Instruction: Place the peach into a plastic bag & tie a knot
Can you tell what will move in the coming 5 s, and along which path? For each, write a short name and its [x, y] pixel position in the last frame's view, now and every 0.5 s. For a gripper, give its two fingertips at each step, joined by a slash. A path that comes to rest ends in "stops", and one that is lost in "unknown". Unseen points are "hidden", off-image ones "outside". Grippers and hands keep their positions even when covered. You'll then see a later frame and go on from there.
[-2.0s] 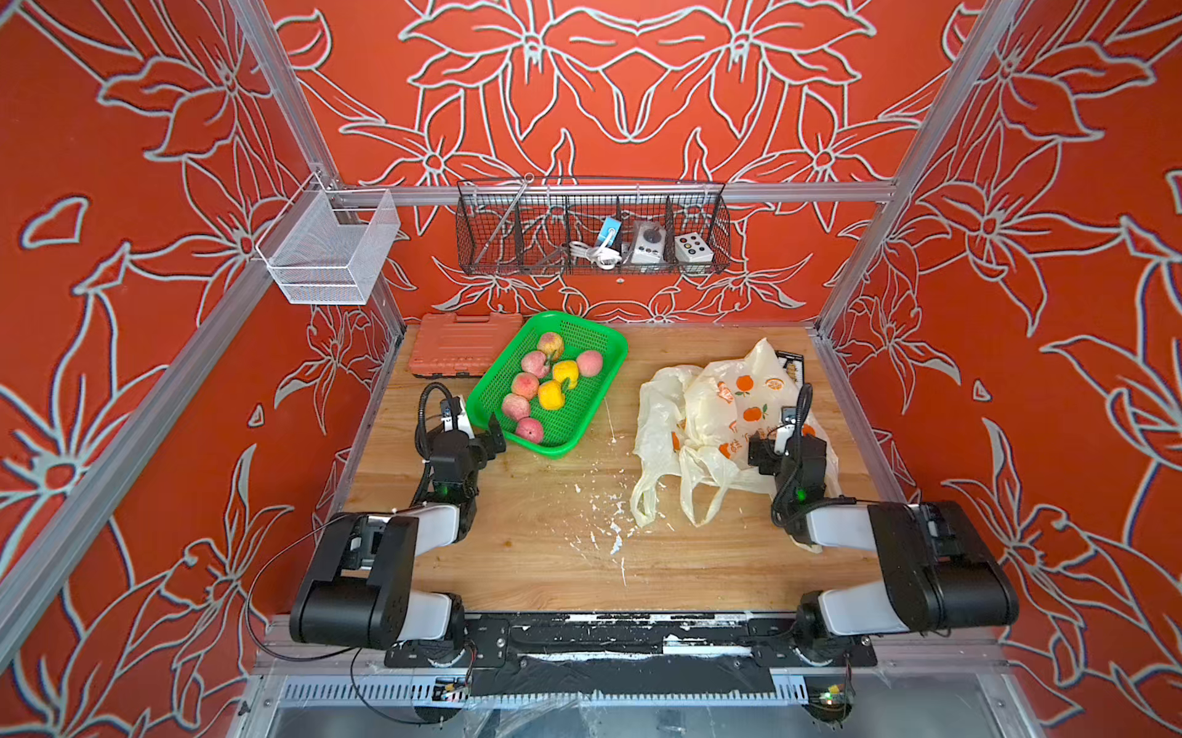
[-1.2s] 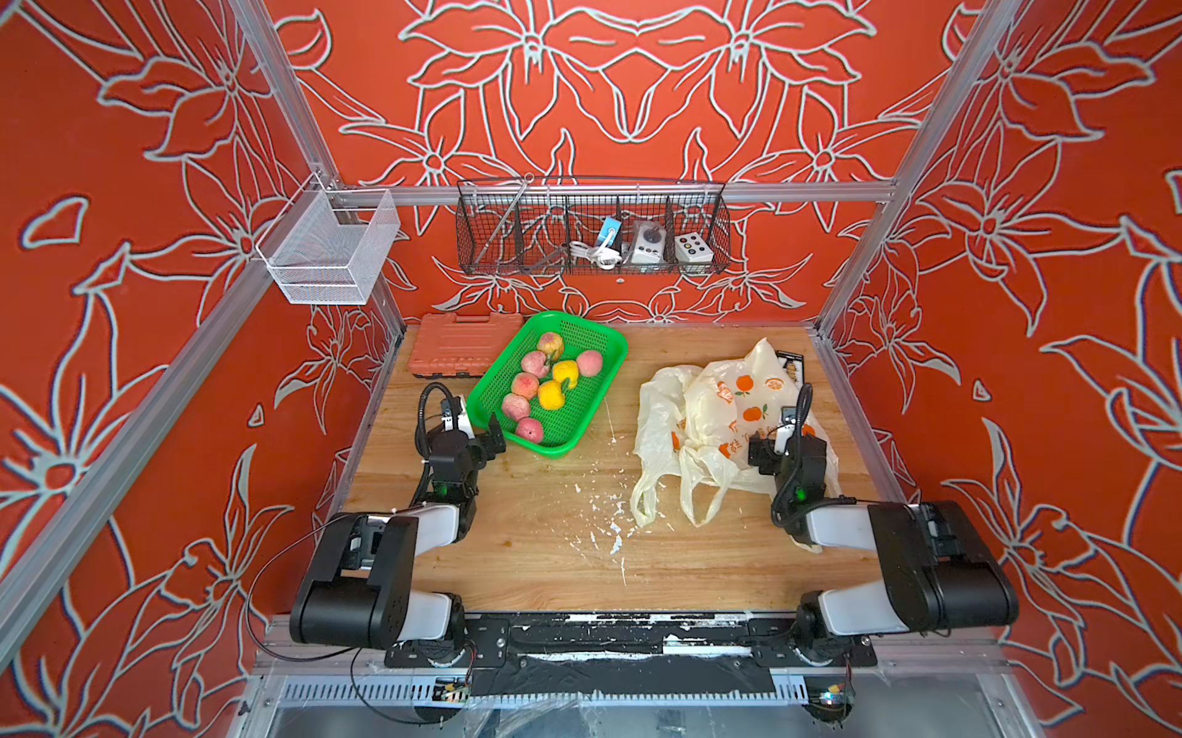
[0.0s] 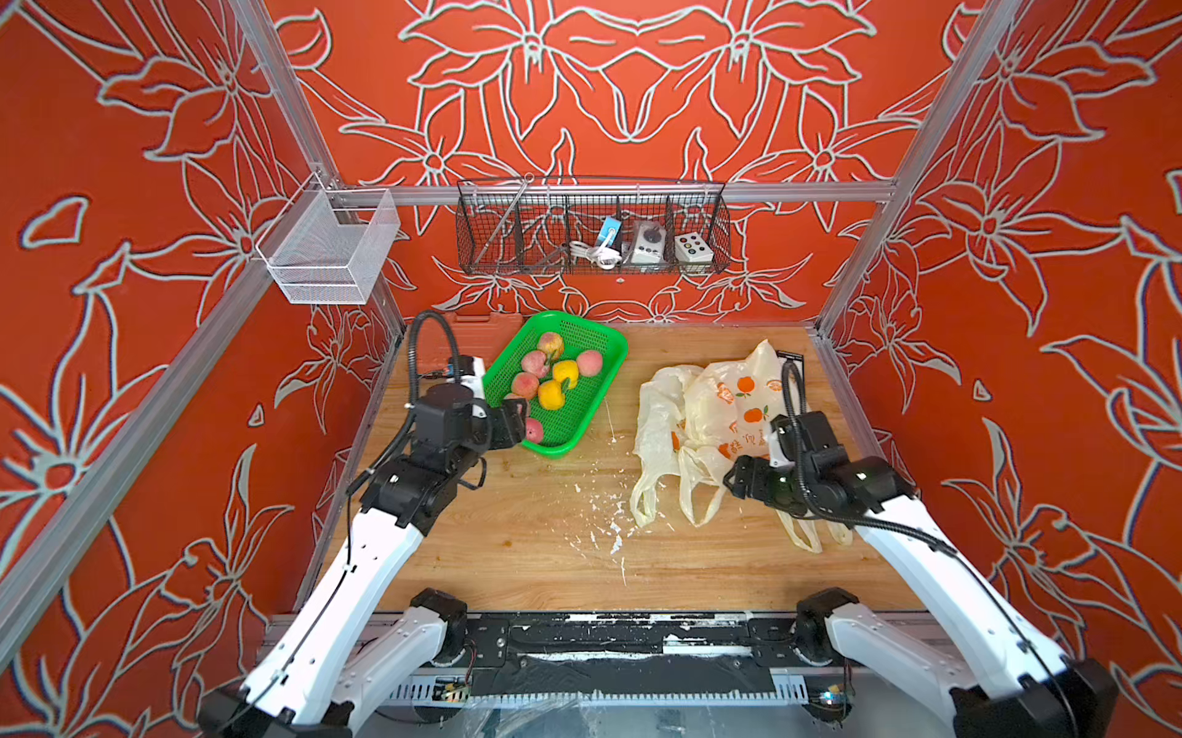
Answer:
cream plastic bag with orange print: [754, 417] [751, 419] [739, 433] [737, 453] [711, 449] [665, 445] [665, 454] [691, 391] [685, 394] stops
yellow bell pepper: [552, 395] [552, 395] [552, 395] [552, 395] hidden hidden [552, 395] [552, 395] [552, 395] [553, 396] [590, 391]
robot's left gripper: [494, 408]/[527, 404] [581, 462]/[608, 479] [636, 454]/[668, 490] [668, 403]/[694, 435] [668, 391]/[669, 392] [666, 380]/[667, 380] [658, 381]/[660, 381] [566, 356]/[593, 366] [533, 394]/[572, 398] [538, 391]/[567, 394] [544, 392]/[561, 394]
robot's right gripper: [726, 480]/[764, 493] [710, 481]/[719, 485] [700, 415]/[701, 415] [684, 400]/[685, 400] [695, 382]/[708, 393] [681, 443]/[722, 433] [658, 428]/[682, 425] [699, 379]/[700, 379] [684, 381]/[684, 381] stops

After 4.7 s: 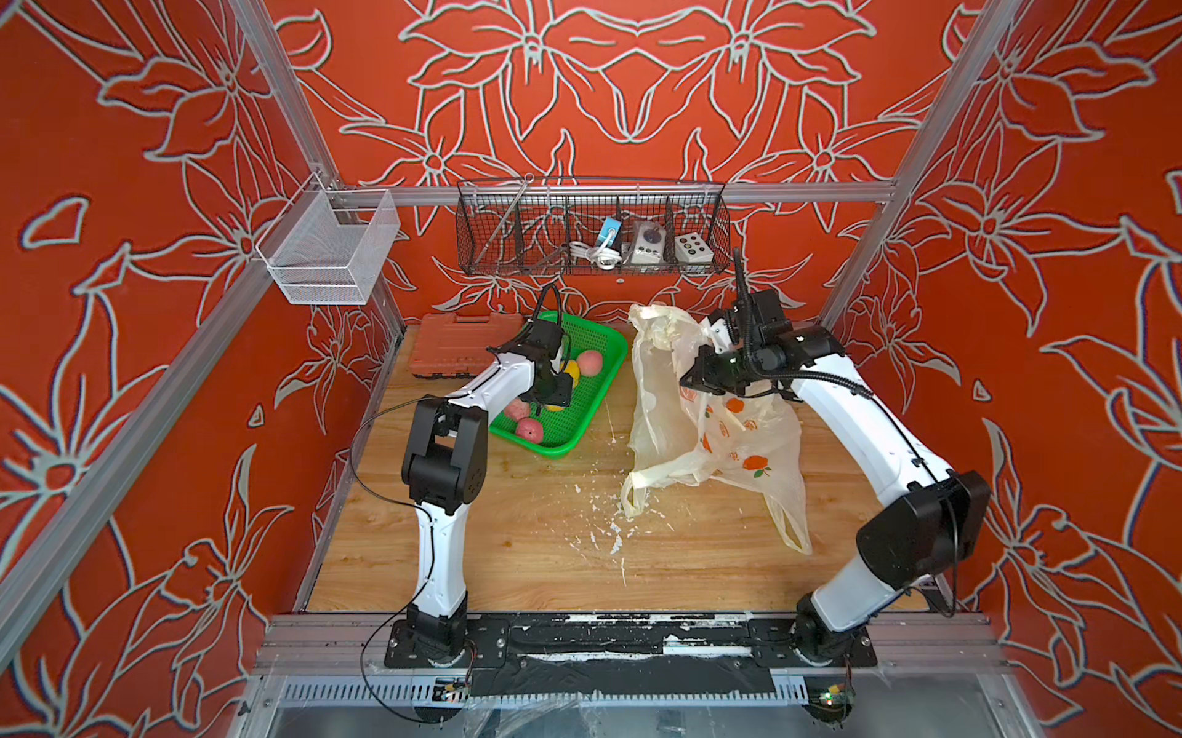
yellow bell pepper: [554, 397] [613, 387] [672, 377] [669, 405] [693, 432] [693, 432] [693, 432] [693, 432] [693, 434] hidden hidden
pink peach: [515, 406] hidden hidden [515, 406] hidden hidden [531, 402] [600, 387] [661, 423] [668, 426] [675, 429]
robot's left gripper: [540, 394]/[565, 397] [547, 396]/[564, 398] [654, 375]/[669, 380] [636, 410]/[661, 416] [558, 389]/[589, 394] [502, 410]/[540, 411] [508, 404]/[528, 405] [594, 368]/[613, 371] [644, 409]/[672, 415] [529, 392]/[568, 392] [515, 432]/[552, 435]

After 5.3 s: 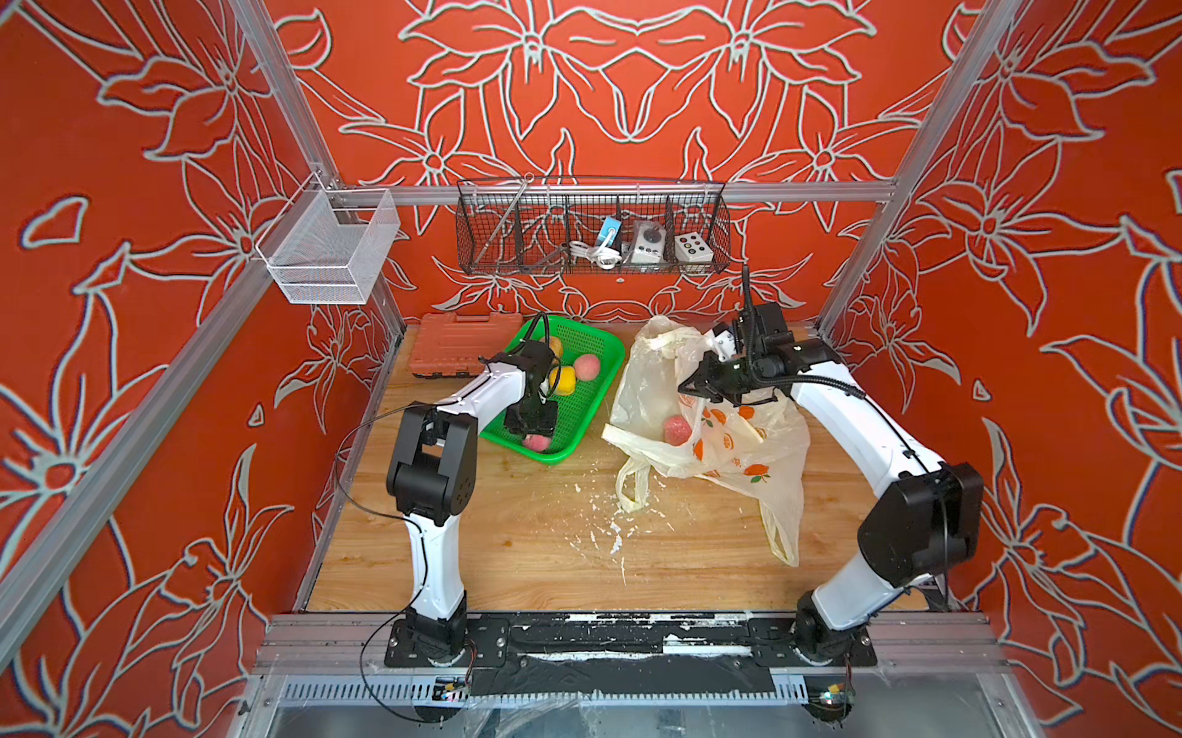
pink peach: [537, 439] [600, 399] [653, 412] [656, 430] [656, 430] [656, 430] [656, 430] [656, 433] [657, 434] [658, 434] hidden
orange-pink peach: hidden hidden hidden [524, 393] [524, 393] [526, 396] [597, 392] [654, 421] hidden hidden hidden
robot's left gripper: [528, 432]/[548, 433] [620, 365]/[639, 367] [638, 393]/[670, 398] [520, 377]/[559, 377] [506, 390]/[541, 396] [519, 382]/[536, 384] [580, 376]/[599, 380] [644, 402]/[666, 406] [599, 373]/[629, 389] [645, 360]/[665, 389] [662, 350]/[663, 351]

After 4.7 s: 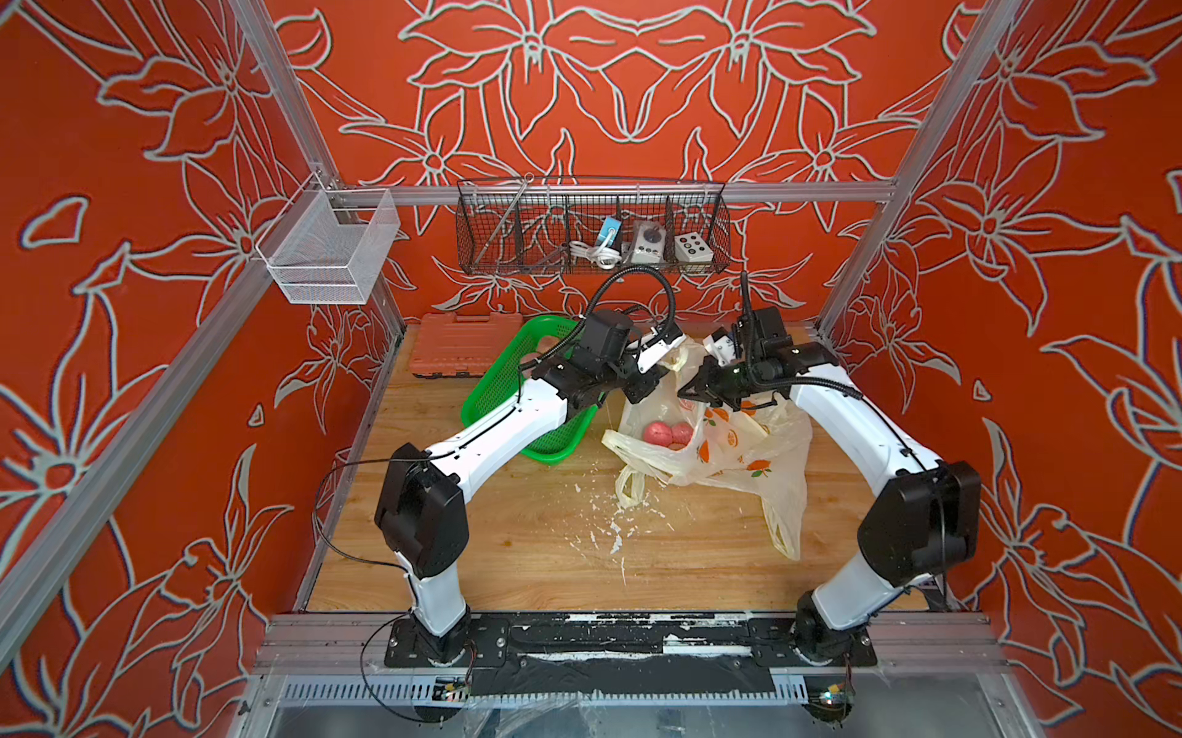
cream plastic bag with orange print: [687, 415] [686, 411] [684, 406] [683, 399] [668, 389] [656, 385] [646, 387] [675, 398] [704, 408] stops
second cream plastic bag with orange print: [733, 452] [732, 450] [730, 449] [730, 448] [724, 449] [714, 458] [698, 476] [693, 477] [687, 478] stops
robot's left gripper: [659, 358]/[666, 369] [653, 333]/[654, 334] [634, 340]/[635, 340] [629, 338]/[630, 338] [627, 340]/[628, 340] [599, 286]/[600, 285] [593, 348]/[594, 348] [624, 357]/[625, 357] [625, 343]/[627, 343] [641, 346]/[642, 346] [649, 356]/[650, 356]
robot's right gripper: [680, 394]/[680, 394] [690, 400]/[713, 405] [688, 451]/[720, 427] [614, 515]/[624, 473] [603, 499]/[603, 497] [734, 346]/[735, 345] [743, 311]/[744, 310] [737, 304]/[738, 304] [738, 305]/[762, 301] [677, 330]/[704, 319] [634, 335]/[654, 331]

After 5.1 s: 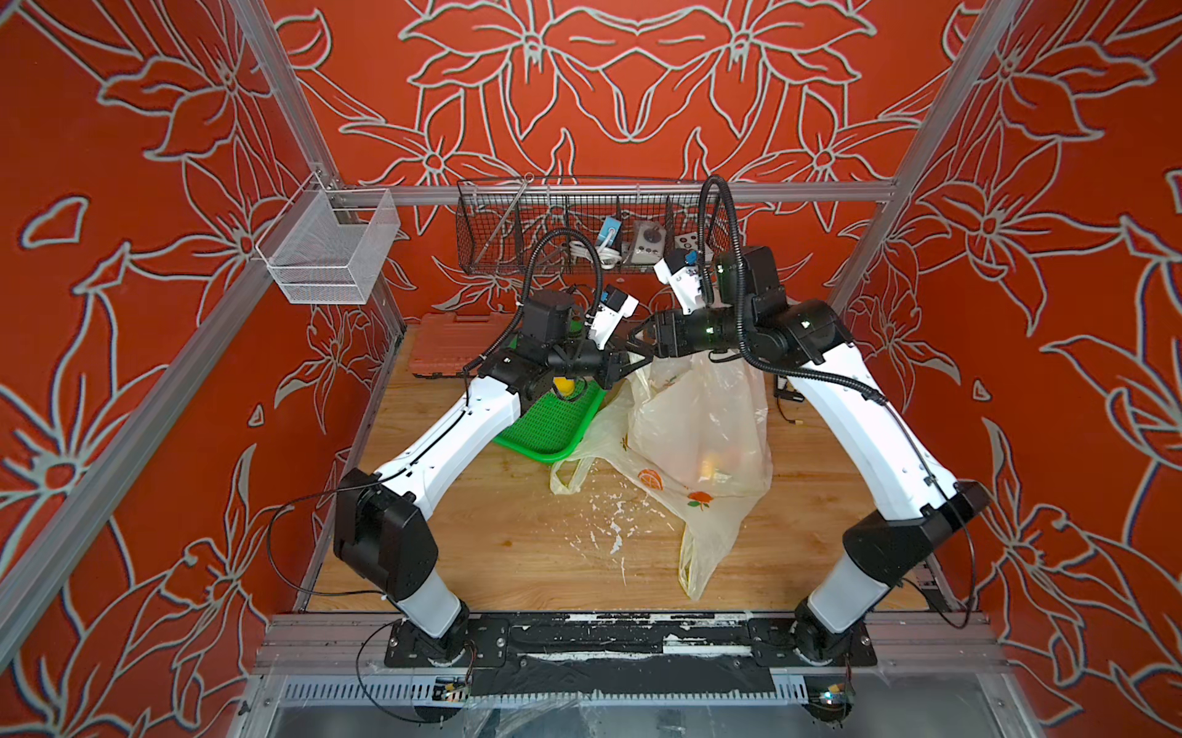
robot's left gripper: [651, 357]/[652, 357] [647, 358]/[652, 364] [625, 361]/[651, 392] [654, 343]/[670, 380] [657, 356]/[668, 393] [682, 353]/[689, 385] [682, 360]/[682, 361] [673, 358]/[673, 359] stops
robot's right gripper: [629, 336]/[647, 333] [635, 333]/[636, 333] [644, 329]/[644, 329] [636, 335]/[636, 335] [653, 309]/[653, 310] [652, 312]/[653, 312] [660, 308]/[666, 312] [719, 340]/[763, 335] [699, 340]/[740, 334] [688, 342]/[711, 336] [705, 350]/[705, 350]

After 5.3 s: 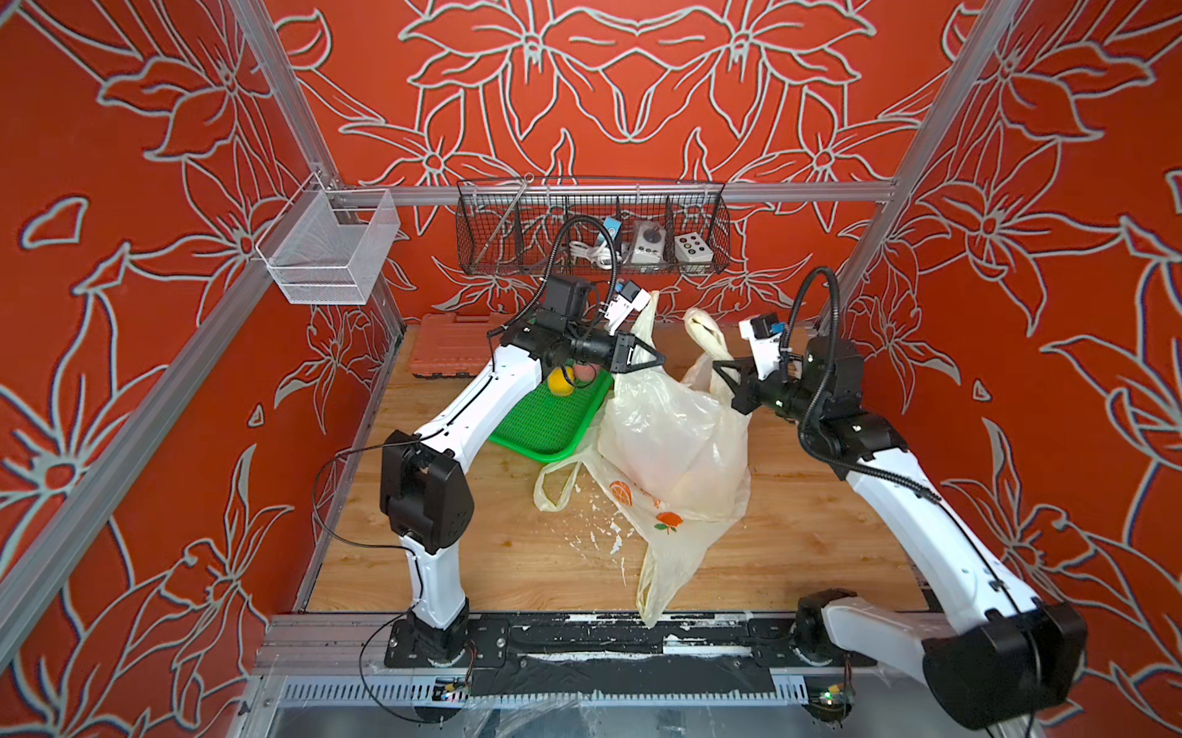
cream plastic bag with orange print: [674, 424] [679, 444] stops
robot's left gripper: [664, 360]/[664, 361] [665, 402]/[668, 407] [662, 395]/[667, 412] [668, 387]/[671, 400] [669, 394]/[669, 396] [669, 402]/[668, 406] [672, 405]/[671, 408] [670, 405]/[669, 409] [668, 393]/[669, 397] stops
robot's right gripper: [713, 364]/[713, 364] [672, 394]/[673, 394] [668, 396]/[668, 395] [654, 405]/[654, 404] [656, 415]/[666, 402] [661, 365]/[674, 363] [640, 377]/[652, 376] [654, 372]/[654, 372] [666, 363]/[666, 363] [678, 364]/[690, 367] [661, 371]/[666, 370]

